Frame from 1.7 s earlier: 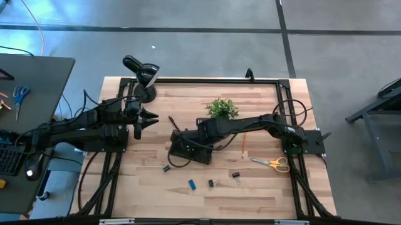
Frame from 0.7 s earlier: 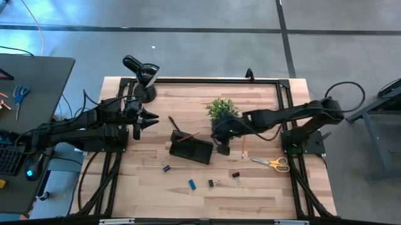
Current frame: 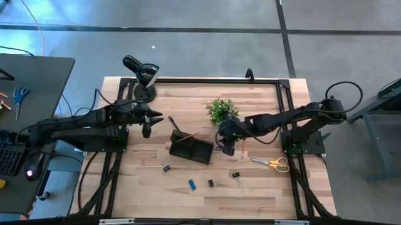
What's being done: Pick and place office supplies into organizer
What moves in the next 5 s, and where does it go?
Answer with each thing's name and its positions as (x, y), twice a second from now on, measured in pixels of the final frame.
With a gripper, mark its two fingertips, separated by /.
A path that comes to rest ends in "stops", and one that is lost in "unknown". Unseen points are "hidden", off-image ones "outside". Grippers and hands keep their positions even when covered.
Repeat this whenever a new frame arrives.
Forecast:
robot's right gripper: (219, 141)/(220, 136) (207, 144)/(208, 139) (205, 146)/(206, 141) (205, 144)/(205, 142) (205, 143)/(205, 143) (201, 140)/(201, 140) (201, 137)/(201, 137) (201, 138)/(201, 138) (201, 142)/(201, 137) (207, 138)/(208, 132) (222, 140)/(224, 136)

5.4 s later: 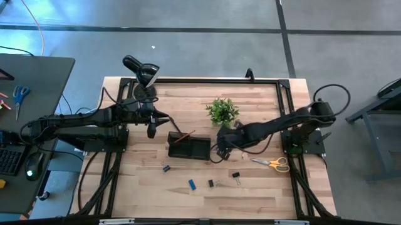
robot's right gripper: (222, 143)/(225, 139) (222, 145)/(226, 141) (220, 150)/(226, 143) (218, 151)/(225, 143) (217, 151)/(224, 144) (217, 149)/(224, 143) (219, 148)/(222, 145) (224, 147)/(228, 144) (207, 148)/(210, 143) (184, 155)/(185, 149) (182, 152)/(182, 146)

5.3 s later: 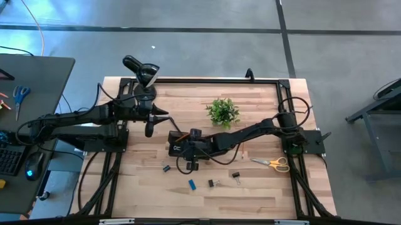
robot's right gripper: (183, 153)/(184, 146) (183, 155)/(184, 147) (197, 158)/(198, 149) (206, 154)/(208, 146) (202, 141)/(203, 136) (206, 136)/(208, 131) (204, 141)/(205, 136) (214, 164)/(215, 158) (209, 186)/(209, 177) stops

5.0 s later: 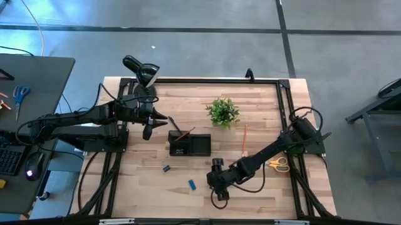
robot's left gripper: (167, 119)/(167, 123) (167, 119)/(167, 123) (167, 119)/(167, 123) (167, 120)/(167, 124) (167, 120)/(167, 124) (167, 120)/(167, 124) (167, 120)/(167, 124) (166, 120)/(167, 124) (165, 119)/(165, 123) (159, 109)/(161, 113) (167, 113)/(168, 117)
robot's right gripper: (211, 188)/(209, 177) (211, 189)/(209, 178) (210, 187)/(209, 181) (190, 172)/(190, 166) (178, 155)/(177, 148) (177, 151)/(177, 144) (176, 151)/(177, 142) (176, 156)/(176, 147) (177, 158)/(176, 150) (176, 153)/(175, 145) (179, 153)/(179, 145)

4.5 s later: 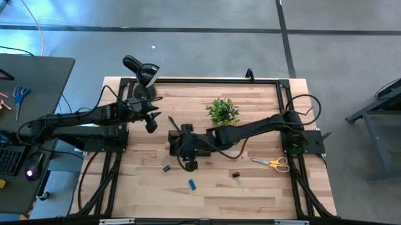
robot's left gripper: (159, 109)/(161, 113) (167, 113)/(168, 117) (175, 114)/(175, 119) (173, 112)/(173, 116) (173, 113)/(173, 116) (173, 117)/(172, 121) (174, 121)/(173, 125) (177, 123)/(176, 126) (175, 122)/(175, 126) (174, 124)/(174, 125) (174, 125)/(174, 127)
robot's right gripper: (176, 153)/(175, 145) (179, 153)/(179, 145) (179, 150)/(179, 144) (182, 161)/(182, 155) (186, 162)/(186, 156) stops

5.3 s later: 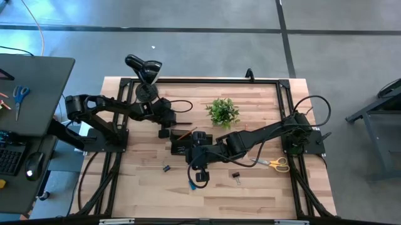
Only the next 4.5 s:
black pen: (180, 123) (174, 115) (172, 113) (172, 114) (171, 118) (171, 119) stops
robot's left gripper: (173, 125)/(173, 126) (167, 118)/(167, 118) (168, 113)/(168, 114) (168, 117)/(168, 117) (167, 120)/(167, 121) stops
robot's right gripper: (187, 161)/(186, 155) (188, 158)/(188, 152) (187, 141)/(187, 135) (176, 135)/(173, 131) (172, 125)/(169, 120) (170, 122)/(168, 119) (174, 120)/(173, 119) (172, 123)/(169, 120) (172, 119)/(171, 116) (176, 121)/(175, 120)

